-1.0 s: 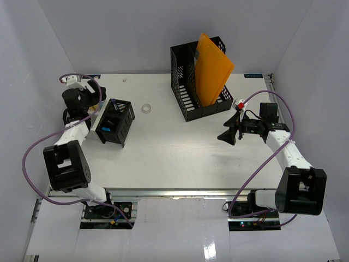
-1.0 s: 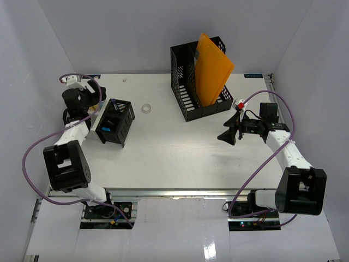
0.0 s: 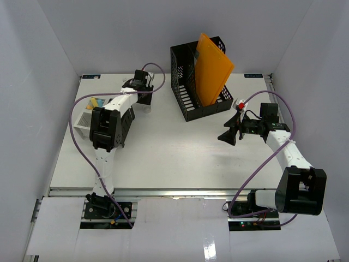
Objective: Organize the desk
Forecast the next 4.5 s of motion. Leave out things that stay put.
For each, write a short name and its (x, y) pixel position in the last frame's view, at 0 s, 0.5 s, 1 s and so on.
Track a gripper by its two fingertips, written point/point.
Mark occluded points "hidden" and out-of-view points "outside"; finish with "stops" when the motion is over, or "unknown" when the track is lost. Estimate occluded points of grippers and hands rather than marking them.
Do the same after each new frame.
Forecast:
clear tape roll: (146, 109) (146, 109) (146, 108) (133, 102) (105, 90) (86, 116) (87, 115) (88, 116) hidden hidden
robot's left gripper: (143, 103)/(149, 104) (143, 104)/(148, 106) (141, 105)/(148, 107) (145, 107)/(145, 107) (137, 92)/(137, 92) (81, 117)/(81, 117) (82, 119)/(85, 114) (77, 113)/(83, 103) (130, 106)/(139, 104) (153, 128)/(162, 136)
robot's right gripper: (218, 137)/(224, 125) (218, 137)/(224, 125) (218, 137)/(224, 125) (218, 137)/(224, 125) (219, 137)/(225, 125) (219, 137)/(225, 125) (220, 137)/(226, 125) (220, 137)/(226, 125) (223, 135)/(230, 124) (238, 132)/(250, 124)

